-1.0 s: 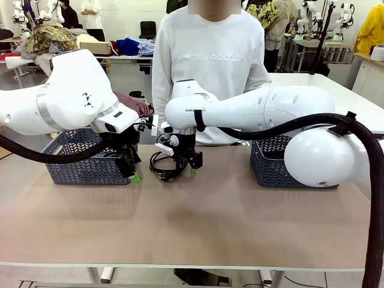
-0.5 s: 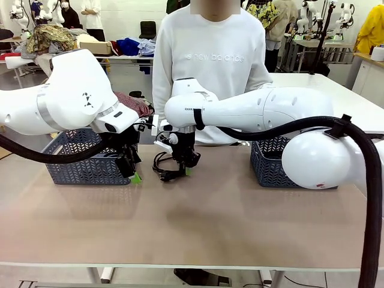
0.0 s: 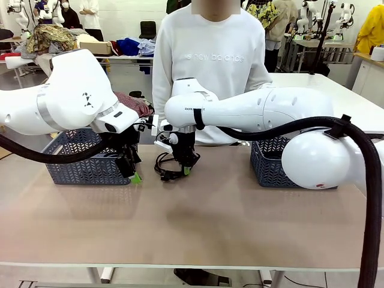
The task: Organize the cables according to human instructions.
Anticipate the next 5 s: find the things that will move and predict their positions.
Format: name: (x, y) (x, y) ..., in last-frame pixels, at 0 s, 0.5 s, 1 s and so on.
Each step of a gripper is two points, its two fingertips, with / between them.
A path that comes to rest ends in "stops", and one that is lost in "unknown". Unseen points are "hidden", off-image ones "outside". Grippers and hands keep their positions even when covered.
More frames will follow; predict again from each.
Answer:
coiled black power cable: (176, 166) (177, 163) (187, 149) (203, 127) (238, 120) (268, 128) (282, 130) (295, 136) (293, 140) (289, 153) (288, 154)
robot's right gripper: (184, 172)/(187, 174) (185, 172)/(187, 173) (190, 155)/(192, 157) (209, 131)/(210, 133) (241, 123)/(242, 125) (270, 133)/(270, 135) (283, 136)/(283, 138) (295, 143)/(295, 145) (294, 147)/(293, 149) (291, 149)/(291, 154) (291, 141)/(289, 153)

